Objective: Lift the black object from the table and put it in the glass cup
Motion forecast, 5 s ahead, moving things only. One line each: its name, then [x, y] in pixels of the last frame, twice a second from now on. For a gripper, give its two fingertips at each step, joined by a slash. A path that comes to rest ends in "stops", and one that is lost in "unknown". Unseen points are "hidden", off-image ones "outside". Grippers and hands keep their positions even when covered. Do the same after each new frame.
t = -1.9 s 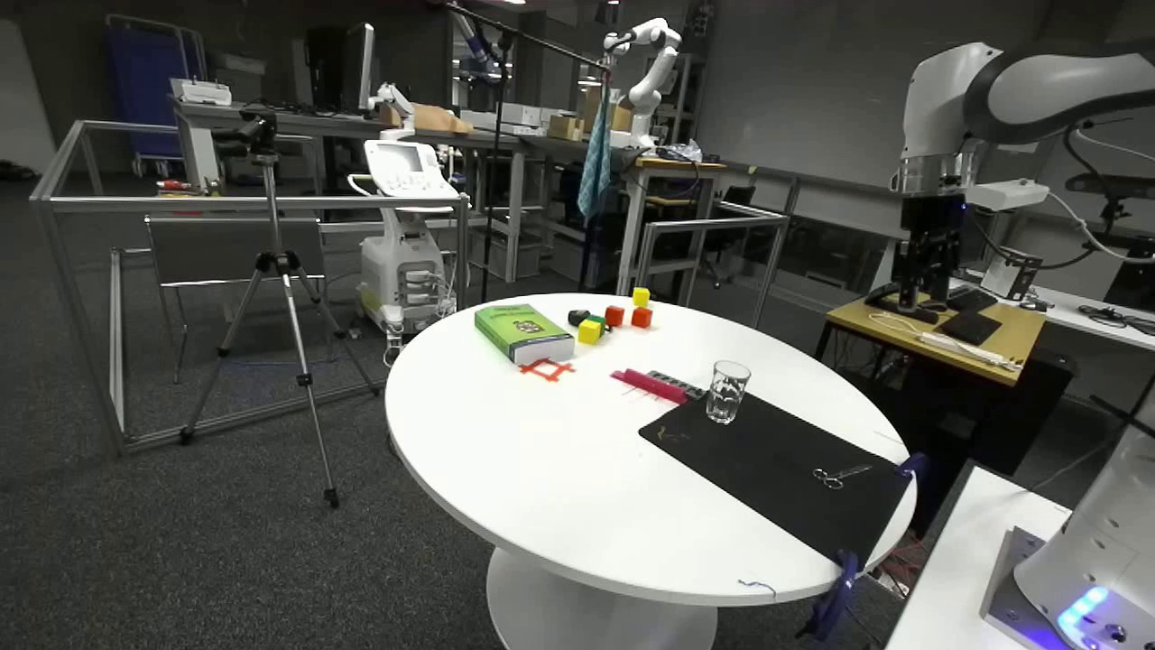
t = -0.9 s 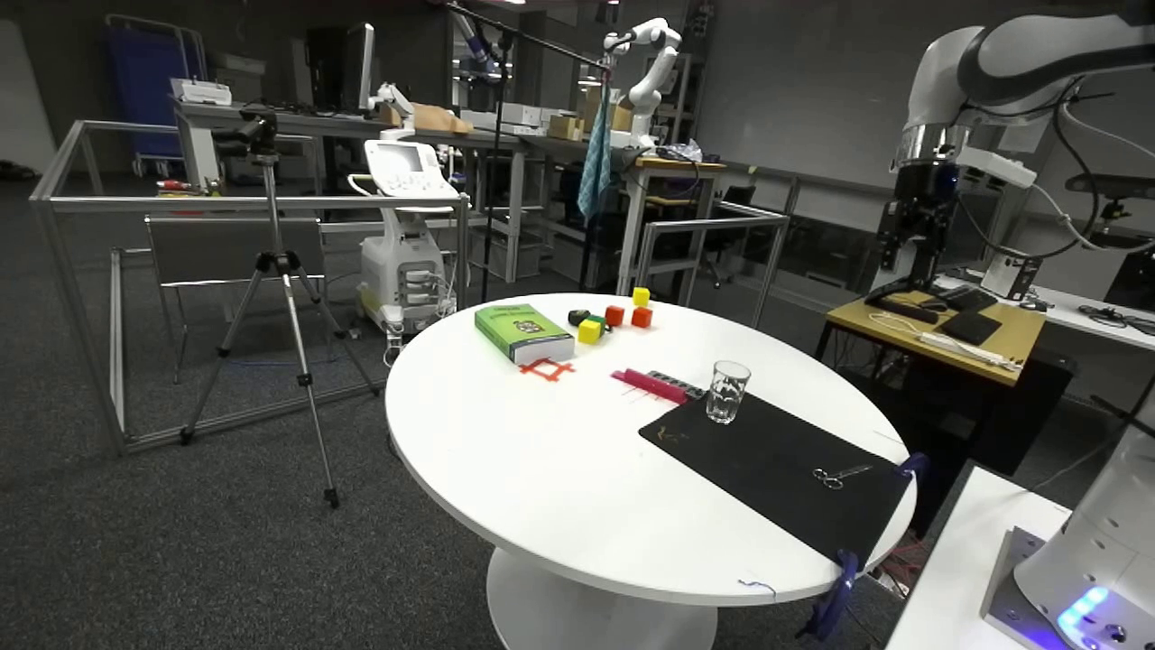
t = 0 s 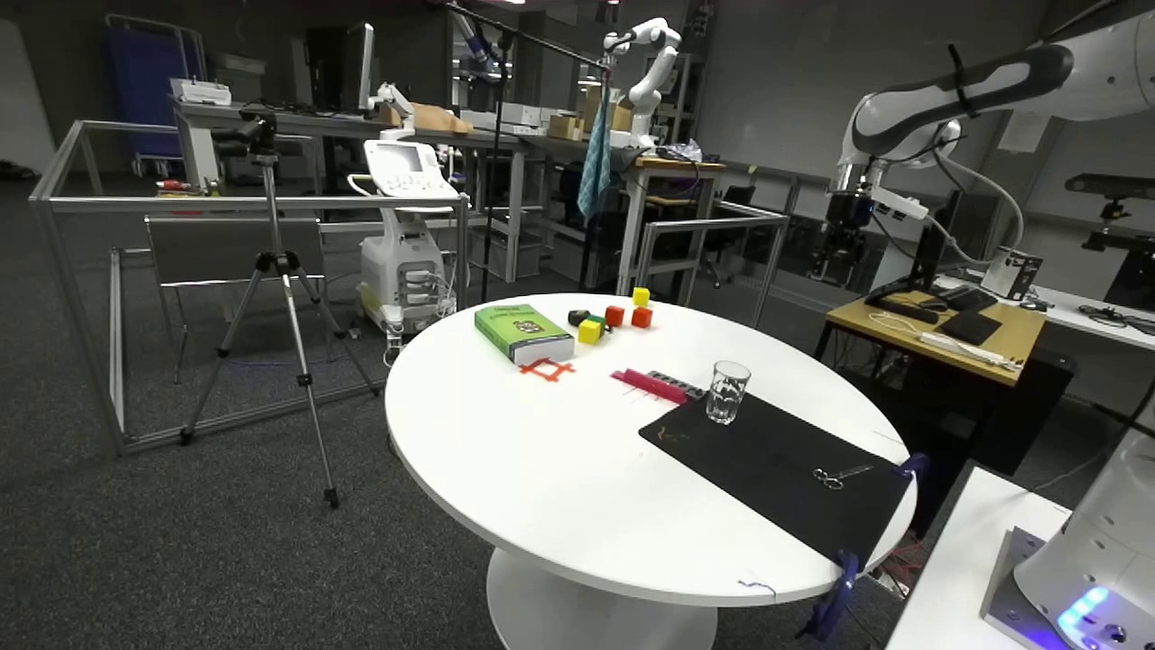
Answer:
gripper: [841, 283]/[818, 279] [837, 290]/[817, 287] [793, 304]/[774, 293] [760, 300]/[745, 291] [739, 306]/[723, 298] [739, 307]/[724, 298] [735, 325]/[718, 320] [722, 325]/[703, 314] [718, 338]/[700, 327] [714, 357]/[696, 347] [711, 360]/[693, 351]

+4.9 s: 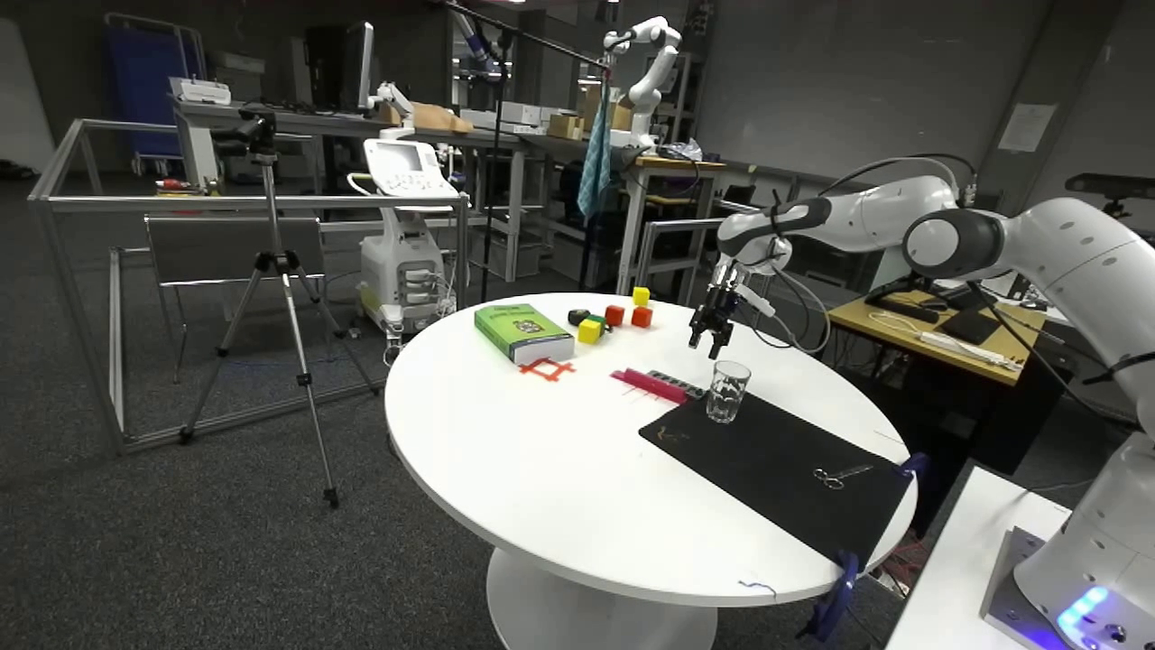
gripper: [712, 359]/[694, 350] [704, 365]/[686, 354] [697, 375]/[681, 363] [695, 382]/[681, 371] [694, 384]/[681, 373] [691, 385]/[678, 375] [690, 385]/[677, 375] [689, 388]/[676, 378] [690, 392]/[676, 383] stops

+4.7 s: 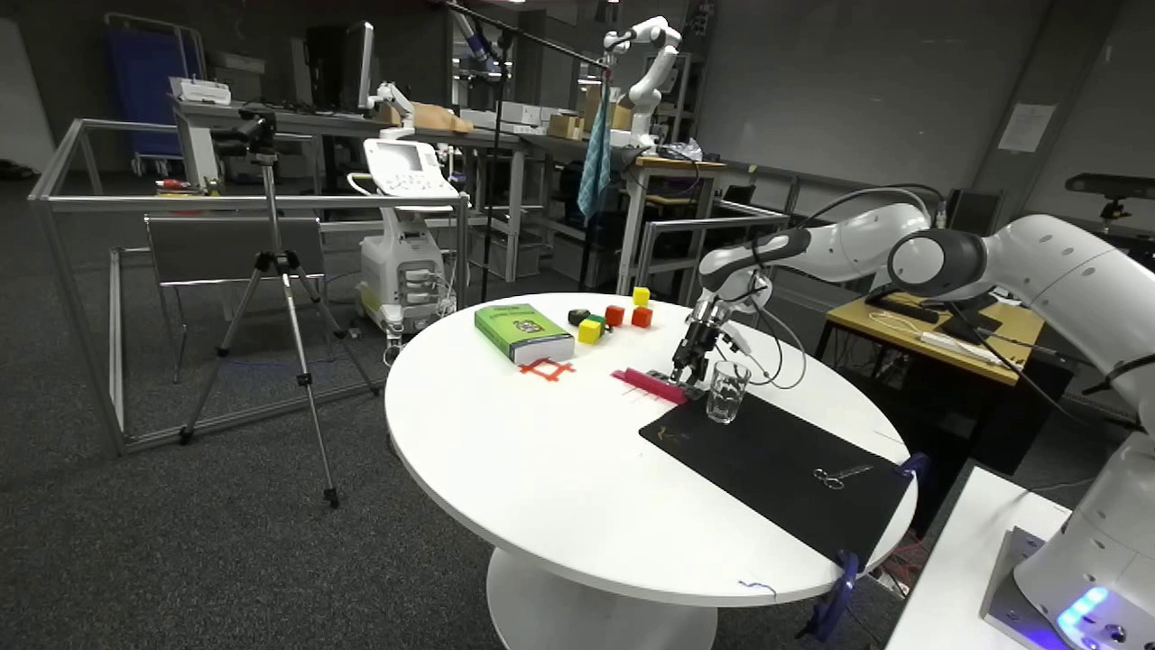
black flat strip: [677, 385] [666, 382] [664, 374] [663, 355] [662, 332] [667, 316] [680, 317] [695, 326] [707, 331] [715, 334] [724, 336]
gripper: [687, 394]/[674, 385] [680, 393]/[672, 388] [677, 392]/[670, 386] [674, 373]/[667, 367] [674, 341]/[665, 337] [676, 322]/[667, 318] [688, 324]/[679, 322] [703, 335]/[695, 334] [717, 342]/[710, 340] [727, 343]/[720, 343] [735, 346]/[728, 348]

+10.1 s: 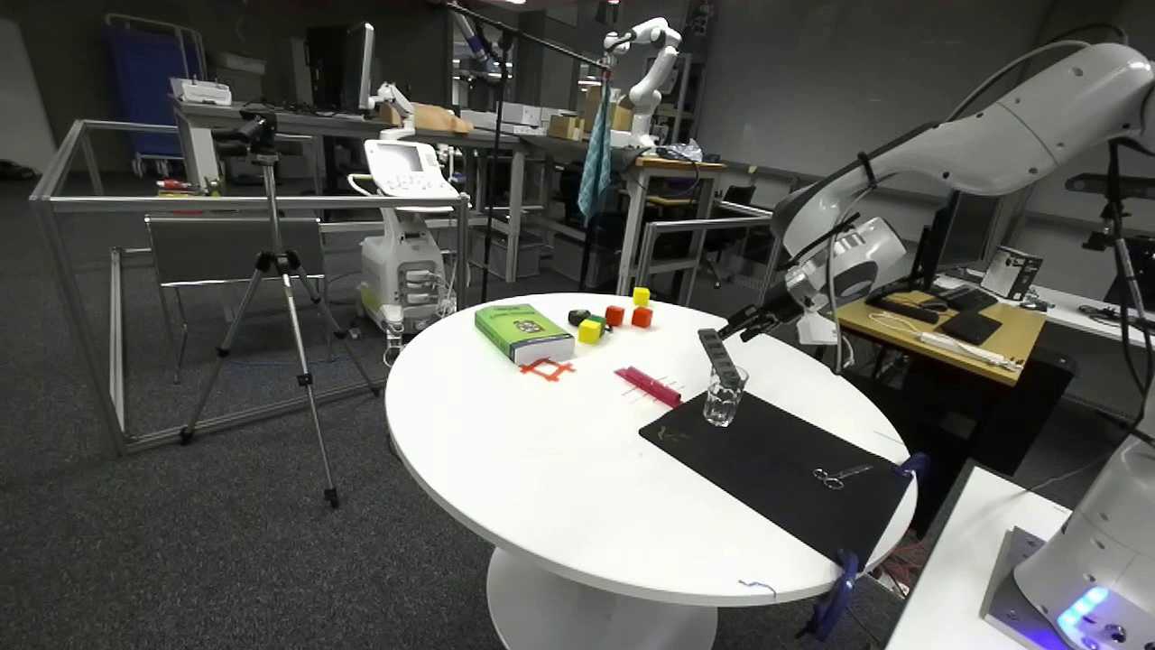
gripper: [742, 339]/[720, 338] [740, 332]/[715, 326] [743, 296]/[717, 286] [732, 268]/[704, 256] [720, 289]/[691, 282] [713, 305]/[684, 299] [710, 318]/[681, 314] [713, 330]/[684, 329] [723, 332]/[694, 334] [732, 336]/[703, 338] [735, 337]/[707, 340]

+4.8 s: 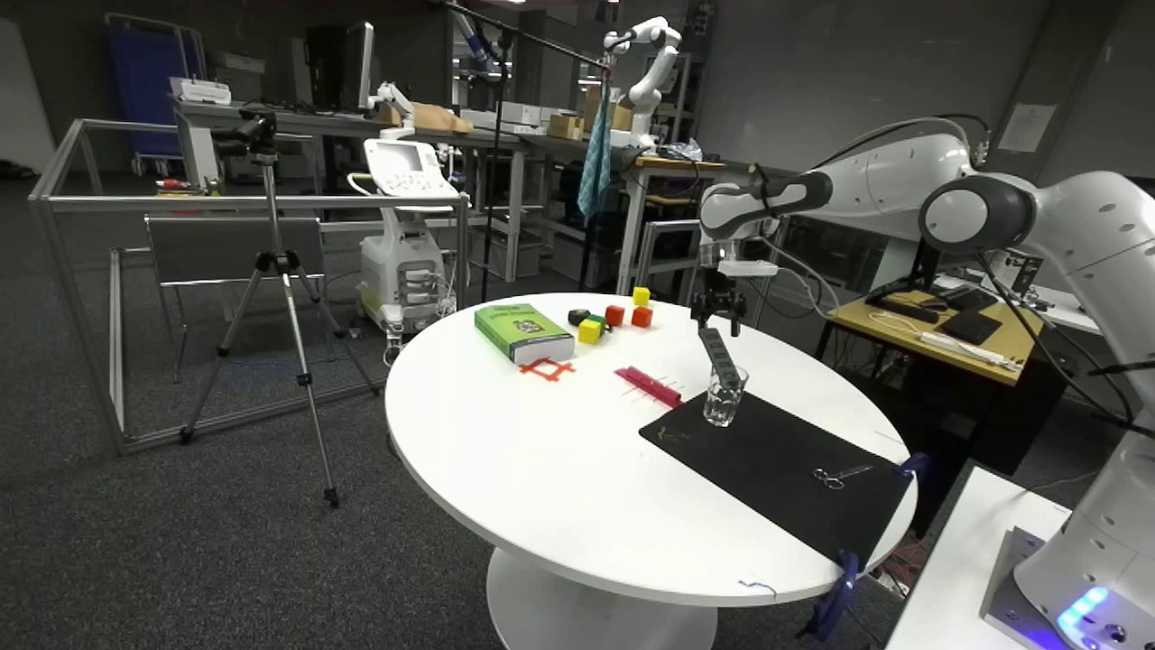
gripper: [735, 337]/[706, 340] [737, 338]/[708, 341] [737, 337]/[708, 340] [740, 333]/[712, 336] [742, 331]/[714, 334] [745, 332]/[717, 335] [747, 333]/[720, 337] [747, 333]/[720, 337] [748, 322]/[721, 325] [752, 297]/[727, 295] [762, 293]/[741, 282]

